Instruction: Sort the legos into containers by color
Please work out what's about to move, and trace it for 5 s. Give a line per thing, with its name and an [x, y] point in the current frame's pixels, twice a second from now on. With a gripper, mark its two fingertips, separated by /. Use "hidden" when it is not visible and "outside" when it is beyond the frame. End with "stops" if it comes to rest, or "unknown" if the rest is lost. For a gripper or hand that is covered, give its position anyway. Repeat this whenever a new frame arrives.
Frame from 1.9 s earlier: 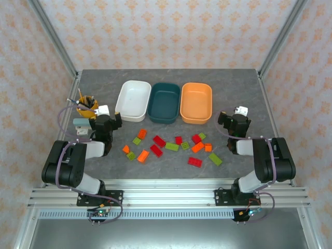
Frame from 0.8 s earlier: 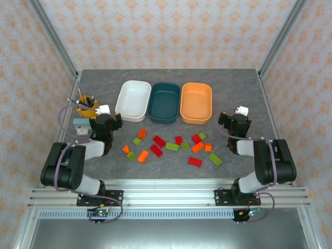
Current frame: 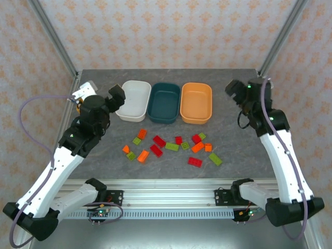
long green lego brick: [215, 159] [215, 159] [215, 159] [215, 159] [216, 160] [217, 160] [208, 129] [196, 105] [195, 107] hidden hidden
robot's left gripper: [99, 98]/[117, 87] [132, 136]/[151, 132] [143, 145]/[162, 145] [147, 144]/[166, 144] [148, 144]/[167, 145] [151, 144]/[170, 146] [151, 127]/[171, 125] [139, 115]/[158, 108] [139, 115]/[157, 109] [117, 134]/[136, 125] [115, 156]/[129, 143]
robot's right gripper: [233, 86]/[248, 99] [218, 139]/[233, 149] [210, 155]/[226, 165] [207, 155]/[222, 165] [211, 157]/[223, 166] [213, 157]/[222, 165] [206, 126]/[217, 131] [193, 103]/[202, 107] [189, 100]/[201, 105] [181, 104]/[196, 107] [165, 141]/[178, 141]

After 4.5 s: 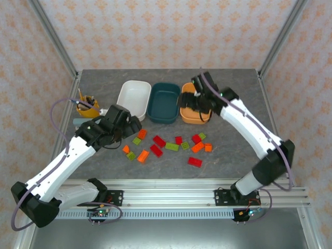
small orange lego piece: [126, 149] hidden hidden hidden hidden hidden [134, 104] [134, 105] hidden hidden [134, 105]
robot's left gripper: [118, 134]/[136, 124] [115, 156]/[129, 143] [122, 154]/[130, 146] [123, 155]/[129, 150] [123, 136]/[128, 133] [127, 102]/[132, 99] [131, 107]/[138, 103] [126, 97]/[138, 91] [139, 140]/[155, 135] [140, 145]/[155, 140] [142, 144]/[157, 140]
robot's right gripper: [181, 103]/[196, 106] [165, 141]/[179, 141] [163, 141]/[176, 141] [162, 142]/[175, 142] [160, 135]/[173, 135] [164, 107]/[176, 112] [174, 114]/[187, 119] [186, 132]/[201, 137] [188, 158]/[206, 164] [189, 159]/[203, 165] [190, 160]/[201, 164]

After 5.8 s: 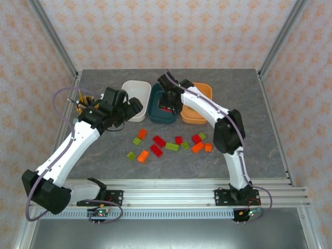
medium orange lego brick: [142, 134] [142, 134] [142, 134] [142, 134] [142, 134] [138, 127] [133, 119] [128, 110] [125, 110] stops
robot's left gripper: [124, 117]/[138, 106] [123, 119]/[137, 108] [119, 127]/[133, 117] [125, 134]/[138, 130] [136, 133]/[147, 134] [139, 134]/[146, 135] [136, 115]/[141, 115] [125, 106]/[130, 105] [122, 107]/[133, 105] [124, 105]/[138, 100] [143, 135]/[156, 132]
robot's right gripper: [163, 107]/[174, 109] [160, 104]/[170, 106] [156, 87]/[168, 91] [169, 111]/[182, 113] [179, 129]/[190, 131] [179, 130]/[190, 132] [178, 124]/[189, 126] [170, 109]/[182, 112] [175, 116]/[188, 118] [195, 125]/[206, 128] [198, 128]/[207, 134]

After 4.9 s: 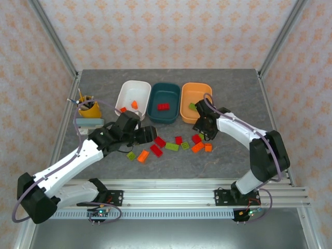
small green lego brick: [202, 136] [202, 136] hidden hidden hidden [194, 115] hidden [194, 115] hidden hidden hidden
long red lego brick: [159, 141] [159, 141] [159, 141] [159, 141] [159, 141] [159, 141] [159, 141] [159, 141] [159, 130] [160, 117] [160, 110]
robot's left gripper: [141, 136]/[154, 133] [142, 134]/[156, 131] [145, 132]/[158, 129] [146, 121]/[160, 117] [145, 116]/[159, 113] [140, 123]/[155, 119] [147, 137]/[161, 132] [151, 142]/[163, 137] [155, 141]/[161, 139] [160, 119]/[165, 117] [155, 110]/[160, 108]
robot's right gripper: [199, 129]/[208, 134] [199, 131]/[207, 137] [201, 134]/[205, 138] [204, 117]/[208, 120] [193, 111]/[198, 113] [191, 106]/[200, 111] [180, 122]/[191, 123] [184, 131]/[195, 132] [184, 132]/[195, 133] [188, 128]/[199, 130] [188, 113]/[199, 117]

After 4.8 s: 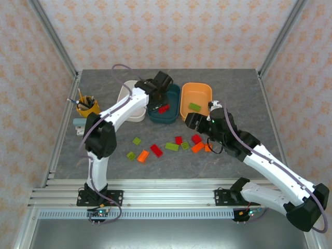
robot's left gripper: [156, 106]/[162, 103] [153, 112]/[163, 109] [147, 95]/[160, 90] [127, 137]/[139, 131] [129, 144]/[141, 139] [124, 144]/[136, 138] [124, 144]/[136, 138] [124, 144]/[136, 138] [124, 144]/[136, 138] [121, 134]/[133, 127] [123, 125]/[136, 118]
robot's right gripper: [188, 116]/[199, 120] [188, 113]/[199, 118] [196, 118]/[209, 122] [195, 129]/[207, 132] [204, 140]/[214, 145] [202, 140]/[212, 145] [191, 137]/[202, 140] [189, 136]/[201, 139] [191, 136]/[199, 138] [173, 110]/[180, 110] [165, 106]/[171, 106]

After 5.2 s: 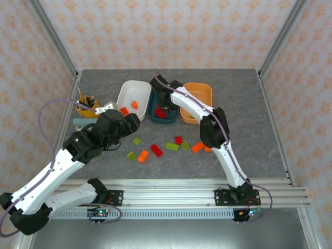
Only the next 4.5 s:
long orange lego brick: [143, 156] [143, 156] [143, 156] [143, 157] [143, 158] [141, 144] [137, 119] [134, 109] stops
robot's left gripper: [123, 125]/[136, 118] [122, 131]/[134, 124] [129, 153]/[142, 150] [138, 153]/[150, 155] [140, 157]/[150, 160] [141, 150]/[147, 151] [133, 108]/[139, 107] [131, 110]/[137, 110] [132, 113]/[137, 111] [132, 115]/[139, 110]
robot's right gripper: [166, 106]/[172, 106] [159, 101]/[171, 102] [165, 110]/[177, 110] [182, 151]/[193, 151] [184, 149]/[194, 150] [183, 143]/[194, 144] [175, 115]/[186, 117] [172, 111]/[183, 114] stops

